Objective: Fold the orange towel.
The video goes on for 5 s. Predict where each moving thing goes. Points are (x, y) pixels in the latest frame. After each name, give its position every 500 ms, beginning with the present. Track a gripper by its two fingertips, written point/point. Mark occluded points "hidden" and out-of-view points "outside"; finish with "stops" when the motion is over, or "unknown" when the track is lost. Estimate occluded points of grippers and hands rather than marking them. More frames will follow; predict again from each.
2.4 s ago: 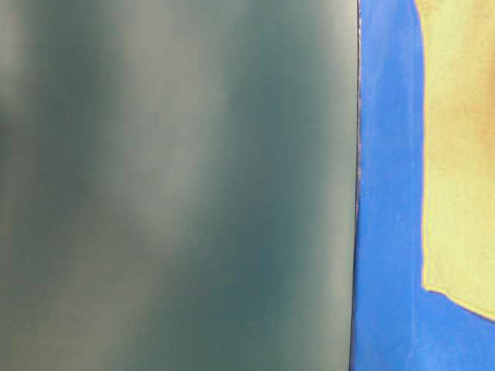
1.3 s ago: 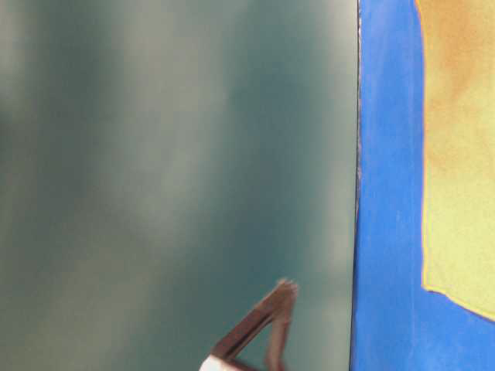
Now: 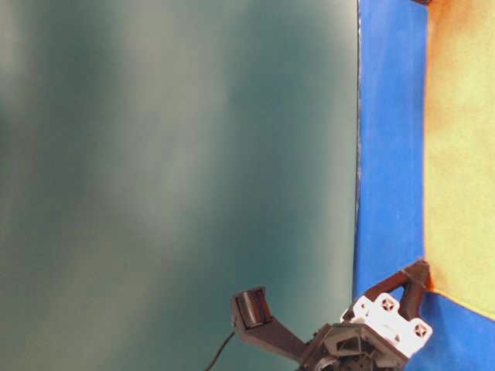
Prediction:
orange towel: (461, 153) (454, 154) (448, 155) (446, 149) (476, 161) hidden hidden hidden hidden hidden hidden
robot's left gripper: (426, 267)/(430, 265) (403, 266)/(406, 265) (379, 263)/(382, 262) (382, 266)/(385, 265) (470, 301)/(475, 304) outside outside outside (429, 283)/(467, 303) (493, 287)/outside outside
robot's right gripper: (425, 3)/outside (399, 9)/(394, 4) (380, 8)/(375, 3) outside outside outside outside outside outside outside outside

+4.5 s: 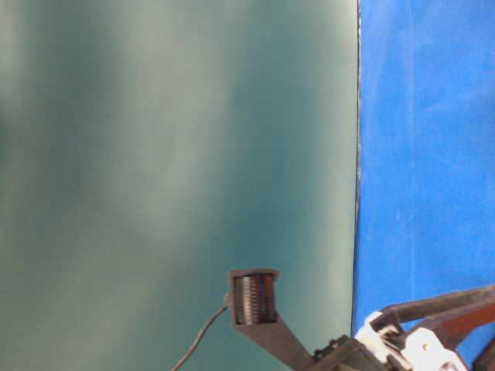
orange towel: hidden hidden hidden (456, 178) (418, 168) (407, 130) (410, 96) (404, 64) (405, 43) (423, 68) (442, 94)
robot's left gripper: (493, 287)/outside outside outside (393, 282)/(395, 282) (297, 282)/(298, 282) (313, 223)/(314, 224) (329, 90)/(331, 89) (318, 36)/(321, 34) outside outside outside
robot's right gripper: outside outside outside outside outside outside (279, 87)/(275, 80) (277, 114)/(272, 107) (266, 34)/(261, 29) (301, 78)/(295, 72) (338, 155)/(330, 148)

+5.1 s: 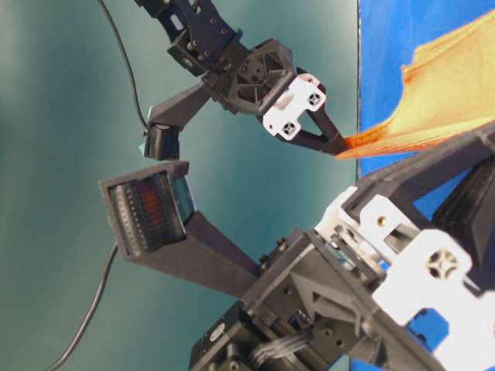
orange towel: (442, 94) (444, 102) (447, 124) (447, 124) (447, 124) (447, 124) (447, 124) (448, 124) (446, 125) (441, 126) (431, 127)
robot's left gripper: outside outside outside (361, 298)/(391, 338) outside (262, 352)/outside (308, 242)/(321, 228) (377, 216)/(397, 193) (400, 194)/(406, 187) (398, 189)/(400, 187) (368, 190)/(369, 188)
robot's right gripper: (339, 156)/(331, 148) (348, 161)/(336, 150) (365, 149)/(340, 129) (308, 57)/(293, 50) outside outside (332, 47)/(321, 32) (404, 81)/(387, 62) (415, 76)/(408, 69) (409, 83)/(402, 76) (376, 88)/(369, 82)

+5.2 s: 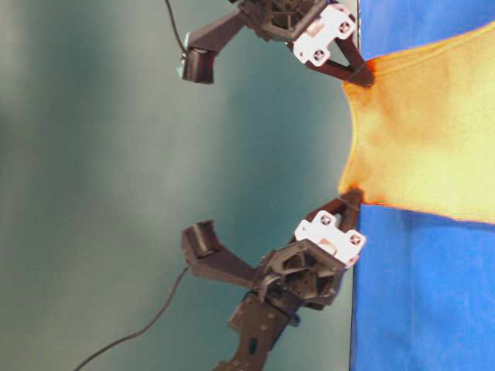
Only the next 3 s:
orange towel: (427, 128) (424, 122) (435, 116) (464, 122) (469, 120) (469, 116) (468, 114)
robot's left gripper: (353, 189)/(354, 188) (338, 194)/(340, 193) (417, 210)/(421, 211) outside outside (475, 212)/outside (339, 257)/(374, 280)
robot's right gripper: (365, 88)/(358, 82) (354, 55)/(347, 53) (396, 32)/(387, 36) (491, 18)/(476, 25) outside/(487, 25) outside/(473, 40) outside/(320, 5)

